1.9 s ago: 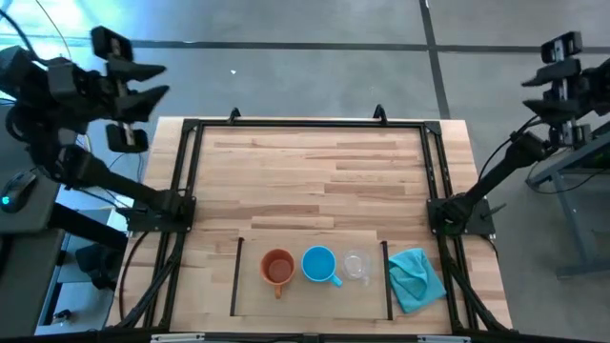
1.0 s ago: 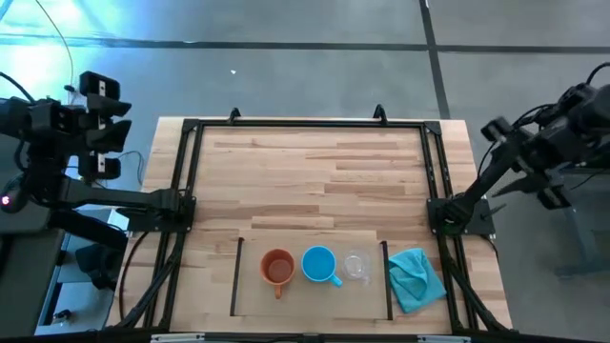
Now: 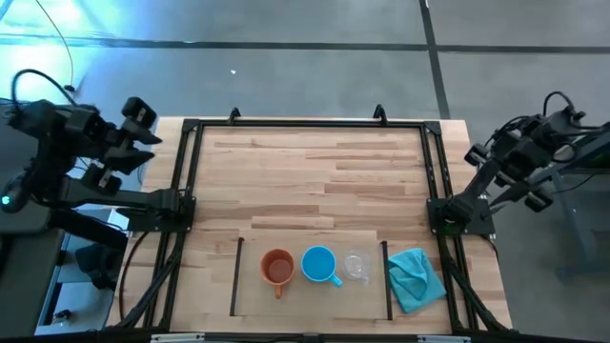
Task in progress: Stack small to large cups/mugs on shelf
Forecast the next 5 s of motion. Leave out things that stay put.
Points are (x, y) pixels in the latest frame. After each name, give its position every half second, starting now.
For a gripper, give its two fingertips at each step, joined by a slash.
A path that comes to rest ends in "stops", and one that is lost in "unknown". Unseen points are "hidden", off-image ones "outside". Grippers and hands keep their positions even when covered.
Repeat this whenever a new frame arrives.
robot's left gripper: (162, 140)/(156, 152) (194, 157)/(188, 167) (202, 170)/(196, 181) (210, 185)/(206, 194) (217, 173)/(215, 182) (220, 169)/(219, 177) (220, 168)/(219, 176) (230, 188)/(228, 197) (239, 189)/(238, 196) (240, 200)/(237, 208) (240, 200)/(238, 208)
robot's right gripper: (489, 207)/(478, 199) (483, 212)/(472, 205) (476, 211)/(465, 204) (470, 201)/(461, 193) (468, 196)/(459, 188) (468, 196)/(459, 188) (467, 196)/(458, 188) (469, 186)/(460, 179) (473, 173)/(465, 166) (467, 171)/(459, 163) (463, 184)/(455, 176)

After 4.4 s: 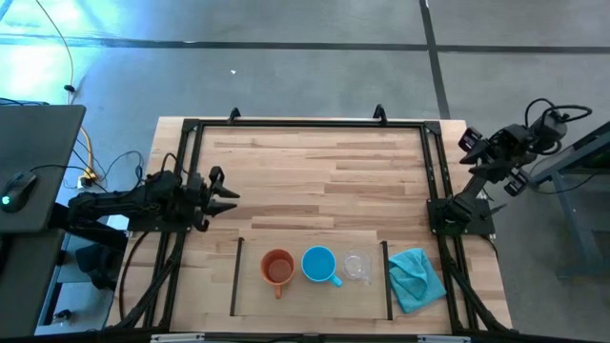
robot's left gripper: (240, 197)/(237, 205) (240, 200)/(238, 208) (241, 195)/(239, 203) (235, 201)/(232, 210) (230, 205)/(227, 214) stops
robot's right gripper: (468, 171)/(460, 164) (464, 178)/(456, 170) (455, 201)/(448, 193) (450, 225)/(442, 217) (444, 237)/(437, 228) (440, 246)/(433, 237) (444, 253)/(436, 245) (447, 260)/(438, 253) (440, 266)/(431, 260) (414, 259)/(407, 252) (424, 270)/(416, 264)

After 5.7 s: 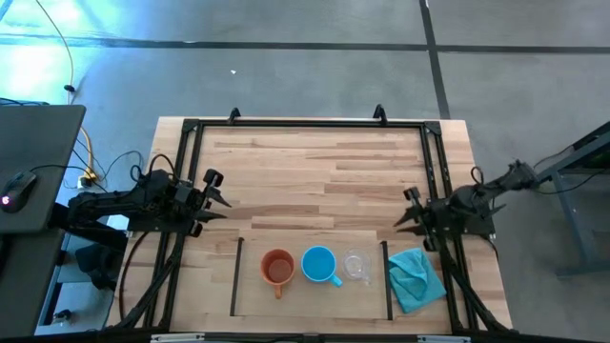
robot's right gripper: (395, 232)/(394, 228) (385, 203)/(384, 200) (383, 202)/(383, 199) (384, 214)/(384, 211) stops

